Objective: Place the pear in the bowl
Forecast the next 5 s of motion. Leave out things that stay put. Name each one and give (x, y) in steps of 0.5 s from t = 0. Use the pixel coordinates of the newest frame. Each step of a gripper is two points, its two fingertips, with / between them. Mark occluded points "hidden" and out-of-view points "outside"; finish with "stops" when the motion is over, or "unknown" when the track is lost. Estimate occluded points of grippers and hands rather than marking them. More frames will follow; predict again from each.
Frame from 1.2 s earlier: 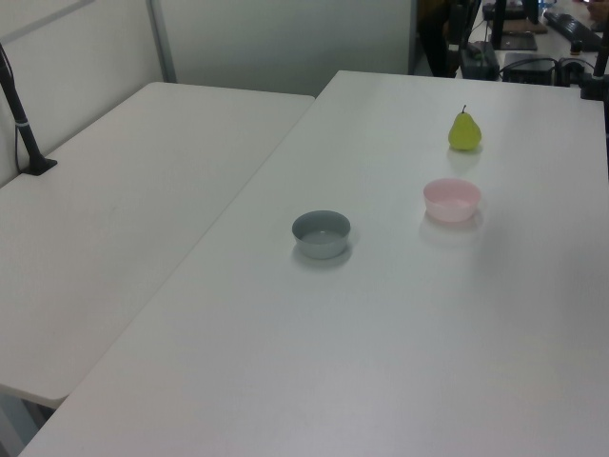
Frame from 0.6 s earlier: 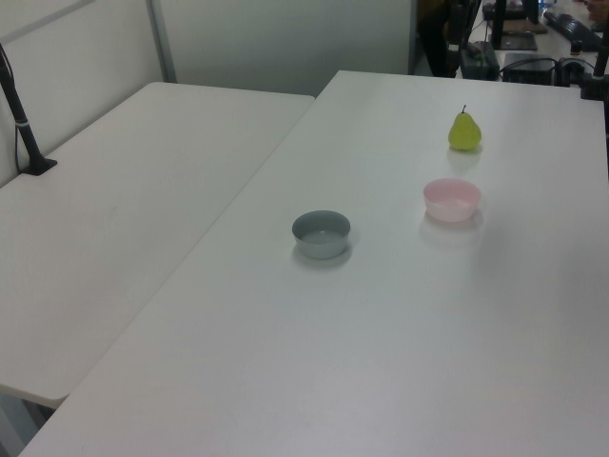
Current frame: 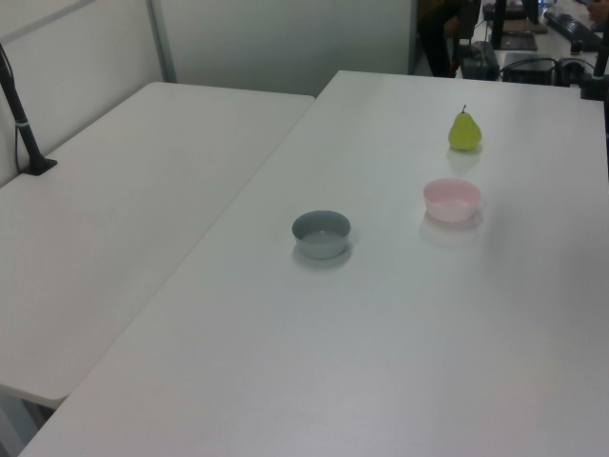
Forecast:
green pear: (464, 133) (464, 133) (464, 133) (464, 133) (464, 133) (464, 133) (462, 132) (464, 113) (466, 91) (458, 90) (451, 123)
gripper: (465, 43)/(461, 58) (479, 27)/(484, 44) (480, 39)/(482, 57) (472, 75)/(472, 93) (472, 101)/(471, 120) (467, 115)/(466, 133) (465, 123)/(465, 135) (468, 105)/(467, 117) (466, 80)/(466, 91) (461, 75)/(460, 85) (452, 114)/(453, 126)

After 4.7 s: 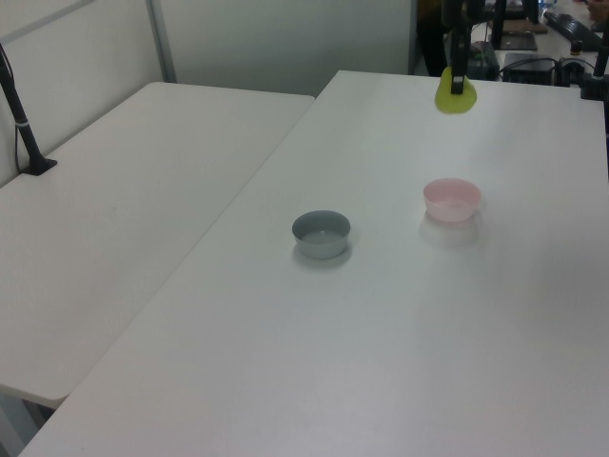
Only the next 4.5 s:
green pear: (455, 92) (450, 137) (445, 175) (444, 189) (448, 190) stops
gripper: (456, 84)/(456, 95) (448, 130)/(450, 143) (447, 164)/(448, 178) (444, 177)/(445, 191) (446, 174)/(447, 190) (448, 156)/(449, 177) (452, 106)/(452, 126) (455, 68)/(445, 88) (460, 50)/(449, 65) (459, 51)/(448, 66)

